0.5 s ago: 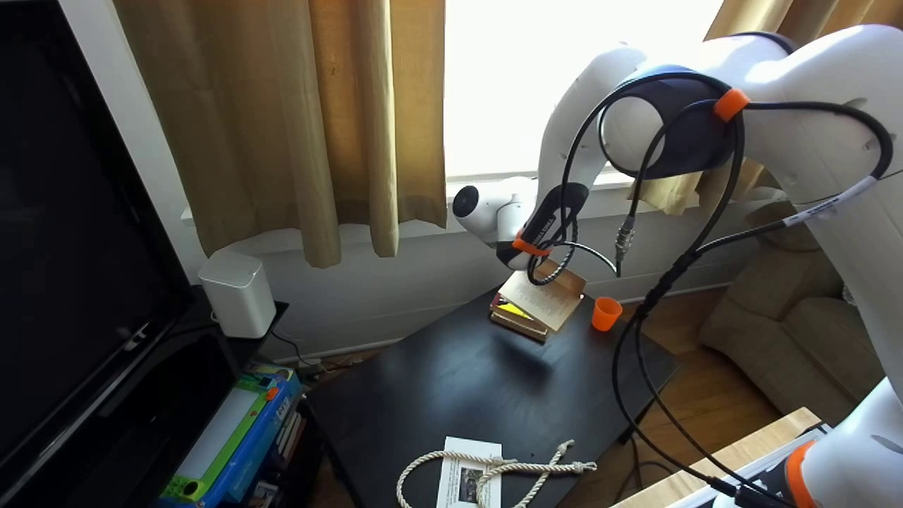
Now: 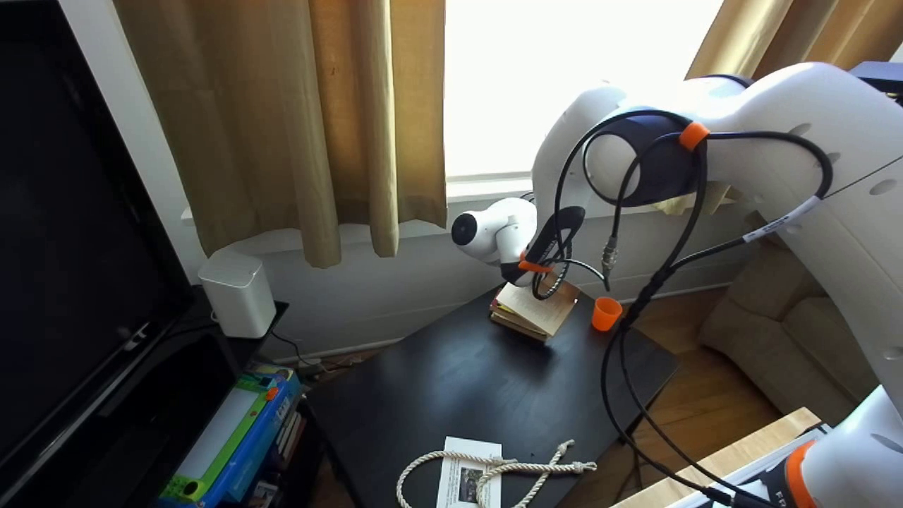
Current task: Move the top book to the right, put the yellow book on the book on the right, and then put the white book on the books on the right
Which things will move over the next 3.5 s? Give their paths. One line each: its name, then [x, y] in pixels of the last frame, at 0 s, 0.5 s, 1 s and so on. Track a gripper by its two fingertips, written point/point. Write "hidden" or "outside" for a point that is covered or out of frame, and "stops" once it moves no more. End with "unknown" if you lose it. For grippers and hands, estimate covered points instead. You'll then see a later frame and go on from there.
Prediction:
gripper: [522, 263]/[522, 263] [511, 267]/[511, 267] [506, 279]/[506, 280] [501, 282]/[501, 285] [499, 275]/[499, 294] [498, 269]/[494, 296] [508, 264]/[498, 288] [520, 258]/[507, 281]

